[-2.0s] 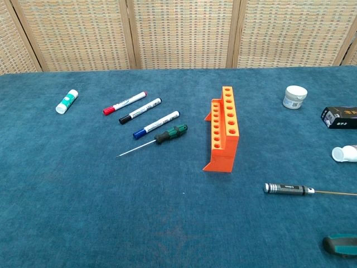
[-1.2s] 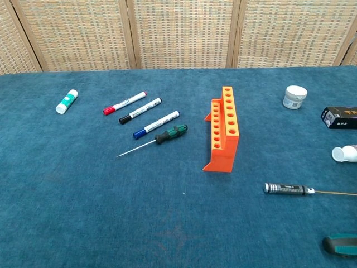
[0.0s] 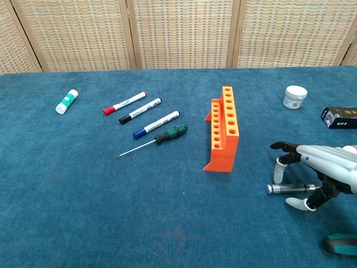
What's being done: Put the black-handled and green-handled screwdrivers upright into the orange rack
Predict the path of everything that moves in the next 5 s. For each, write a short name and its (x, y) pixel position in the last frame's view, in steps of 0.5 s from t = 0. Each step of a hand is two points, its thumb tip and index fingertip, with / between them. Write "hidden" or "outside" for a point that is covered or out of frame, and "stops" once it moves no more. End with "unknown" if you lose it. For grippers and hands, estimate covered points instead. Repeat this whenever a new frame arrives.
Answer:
black-handled screwdriver with silver cap: (307, 188) (307, 185) (307, 189) (301, 159) (297, 102) (270, 69) (241, 67) (236, 74) (233, 78) (233, 83) (238, 95)
five-fingered robot hand: (287, 200)/(278, 182) (286, 199)/(279, 183) (282, 196)/(281, 184) (281, 160)/(282, 147) (283, 94)/(286, 78) (261, 51)/(266, 34) (235, 42)/(244, 32) (229, 50)/(237, 39) (227, 54)/(235, 42) (227, 59)/(236, 47) (232, 74)/(240, 61)

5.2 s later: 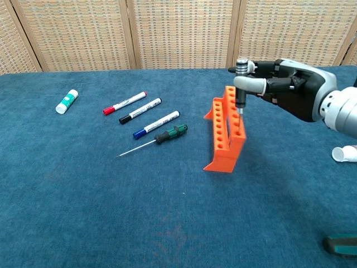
black-handled screwdriver with silver cap: (240, 102) (252, 108) (249, 99) (248, 95) (244, 107) (241, 119) (239, 126) (235, 125) (229, 125) stops
orange rack: (227, 131) (235, 131) (228, 131) (223, 132) (223, 132) (225, 131) (226, 131) (224, 131) stops
five-fingered robot hand: (235, 82)/(243, 69) (244, 90)/(251, 79) (246, 77)/(254, 69) (251, 70)/(260, 65) (247, 86)/(256, 79) (239, 102)/(248, 91) (233, 112)/(240, 97) (231, 111)/(233, 93) (235, 92)/(228, 66) (248, 60)/(212, 51) (234, 71)/(187, 83)

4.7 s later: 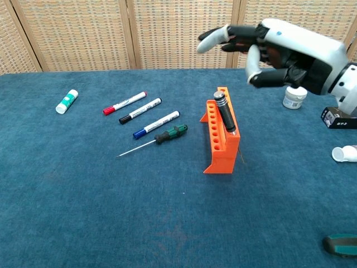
black-handled screwdriver with silver cap: (229, 125) (229, 125) (229, 125) (232, 124) (238, 126) stops
five-fingered robot hand: (254, 47)/(199, 51) (221, 87)/(179, 104) (227, 81)/(195, 106) (237, 79)/(214, 109) (251, 75)/(233, 109) (258, 62)/(235, 97) (302, 105)/(254, 37) (356, 181)/(330, 139) (356, 232)/(347, 203) (356, 248)/(352, 218) (356, 257)/(354, 229)

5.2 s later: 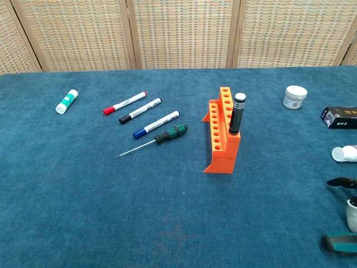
large teal-green-handled screwdriver: (349, 245) (346, 240) (349, 141) (330, 55) (292, 23) (251, 24) (224, 39) (223, 45) (232, 47) (235, 51) (233, 51)
five-fingered robot hand: (356, 259)/(355, 232) (356, 251)/(348, 229) (356, 142)/(351, 125) (331, 47)/(335, 35) (289, 11)/(297, 3) (249, 12)/(257, 5) (221, 32)/(230, 24) (220, 39)/(228, 30) (229, 42)/(237, 33) (231, 45)/(239, 36) (230, 46)/(238, 37)

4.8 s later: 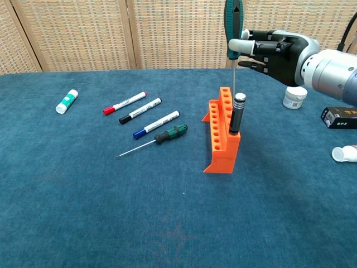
large teal-green-handled screwdriver: (234, 50) (232, 52) (233, 57) (236, 72) (238, 90) (236, 97) (234, 105) stops
five-fingered robot hand: (230, 45)/(238, 36) (229, 48)/(237, 39) (229, 53)/(238, 44) (234, 69)/(242, 59) (236, 89)/(243, 75) (233, 95)/(239, 79) (233, 103)/(236, 84) (233, 102)/(229, 89) (232, 105)/(224, 87) (256, 87)/(245, 46) (271, 75)/(258, 21)

